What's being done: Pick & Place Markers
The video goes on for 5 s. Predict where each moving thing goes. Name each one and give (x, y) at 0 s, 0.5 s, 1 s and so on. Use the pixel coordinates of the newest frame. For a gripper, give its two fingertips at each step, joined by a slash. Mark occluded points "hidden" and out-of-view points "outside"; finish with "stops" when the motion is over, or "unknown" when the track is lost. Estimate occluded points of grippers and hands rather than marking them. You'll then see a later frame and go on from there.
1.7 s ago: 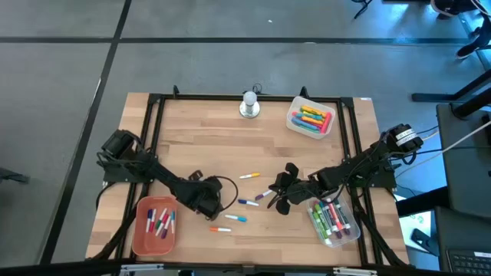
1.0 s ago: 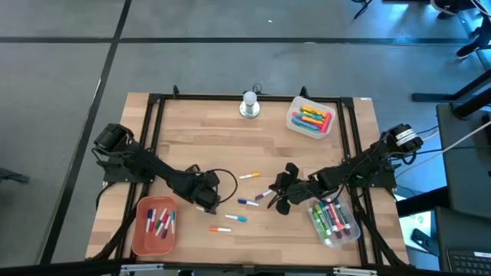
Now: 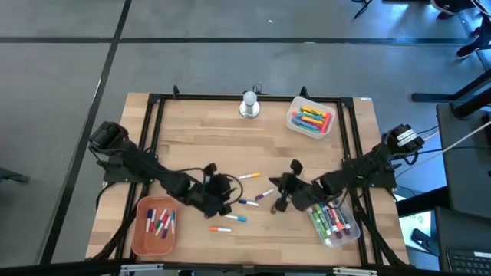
robot's left gripper: (235, 182)/(237, 189) (217, 176)/(220, 180) (216, 173)/(219, 177) (214, 173)/(217, 177) (214, 178)/(218, 185) (200, 178)/(205, 184) (201, 178)/(205, 183) (200, 179)/(204, 183) (201, 180)/(202, 182) (178, 209)/(179, 212) (153, 204)/(156, 208)
robot's right gripper: (269, 179)/(269, 179) (270, 184)/(270, 184) (270, 178)/(271, 178) (269, 180)/(269, 179) (265, 177)/(265, 176) (266, 185)/(266, 185) (265, 182)/(265, 182) (265, 186)/(265, 186) (266, 188)/(266, 187) stops

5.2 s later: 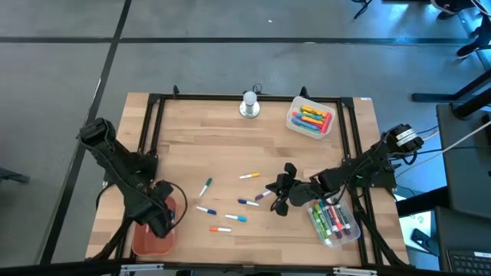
green-capped marker: (206, 186) (206, 186) hidden hidden hidden hidden hidden hidden hidden hidden (164, 226)
robot's left gripper: (152, 199)/(157, 204) (183, 178)/(189, 184) (202, 180)/(207, 186) (203, 183)/(207, 189) (199, 185)/(199, 186) (175, 201)/(176, 203) (160, 219)/(161, 222) (148, 214)/(150, 221) (207, 211)/(207, 215) (211, 209)/(209, 217) (206, 210)/(205, 216)

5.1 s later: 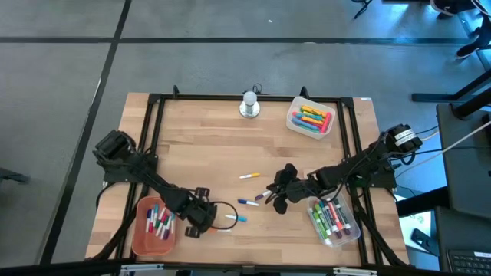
orange-capped marker: (220, 229) (220, 229) (220, 229) (220, 229) (220, 229) hidden hidden hidden hidden (164, 222) (164, 222)
robot's left gripper: (205, 212)/(205, 216) (198, 210)/(197, 212) (162, 212)/(162, 216) (166, 199)/(169, 206) (217, 221)/(217, 230) (219, 226)/(218, 234) (203, 211)/(203, 213) (152, 219)/(154, 221) (156, 208)/(160, 214) (212, 209)/(213, 216) (236, 212)/(234, 219)
robot's right gripper: (267, 188)/(267, 188) (268, 189)/(268, 189) (270, 195)/(270, 195) (263, 190)/(263, 190) (262, 191)/(263, 190) (263, 192)/(263, 191) (263, 192)/(263, 191) (263, 193)/(263, 192) (261, 191)/(262, 191) (262, 192)/(263, 192) (267, 199)/(268, 199)

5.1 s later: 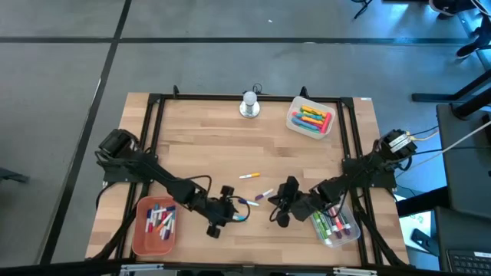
light blue-capped marker: (236, 218) (237, 218) (236, 211) hidden (161, 205) hidden hidden (161, 205) stops
robot's left gripper: (238, 213)/(236, 220) (239, 218)/(236, 224) (240, 213)/(239, 215) (192, 196)/(192, 198) (161, 203)/(161, 207) (170, 195)/(170, 203) (220, 175)/(221, 182) (255, 170)/(256, 177) (252, 174)/(253, 180) (252, 174)/(253, 176) (244, 158)/(244, 164)

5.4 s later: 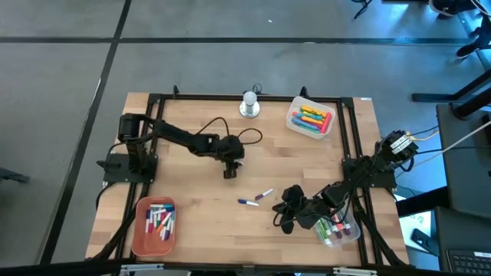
yellow-capped marker: (235, 160) (233, 156) (183, 192) (172, 202) (162, 213) stops
dark blue-capped marker: (248, 202) (248, 202) (248, 202) (248, 202) (248, 202) (248, 201) (239, 203) (201, 217) (184, 212) (166, 206) (163, 204)
robot's left gripper: (239, 157)/(239, 165) (235, 159)/(235, 160) (188, 192)/(189, 194) (167, 208)/(168, 214) (229, 193)/(229, 201) (247, 199)/(246, 206) (240, 197)/(240, 198) (198, 225)/(198, 227) (161, 234)/(160, 237) (159, 207)/(160, 212) (188, 186)/(190, 193)
robot's right gripper: (273, 209)/(273, 209) (273, 209)/(273, 208) (272, 204)/(272, 204) (266, 191)/(266, 191) (258, 186)/(258, 185) (269, 187)/(269, 186) (270, 188)/(270, 187) (267, 179)/(268, 178) (267, 180)/(267, 179) stops

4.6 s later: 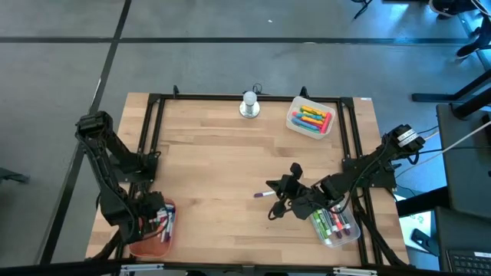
purple-capped marker: (264, 194) (264, 194) (264, 194) (264, 195) (259, 197) (229, 198) (183, 214) (165, 221) stops
robot's left gripper: (158, 204)/(159, 210) (195, 177)/(198, 184) (248, 183)/(249, 188) (263, 187)/(263, 193) (258, 194)/(258, 198) (232, 196)/(231, 198) (177, 215)/(177, 218) (158, 214)/(158, 220) (180, 187)/(182, 194) (189, 152)/(191, 154) (191, 142)/(191, 142)
robot's right gripper: (266, 183)/(267, 182) (267, 183)/(267, 182) (277, 178)/(277, 177) (279, 184)/(280, 182) (280, 187)/(281, 185) (281, 189)/(282, 187) (280, 192)/(281, 191) (280, 192)/(281, 190) (278, 178)/(279, 177) (263, 179)/(263, 178) (250, 146)/(250, 146)

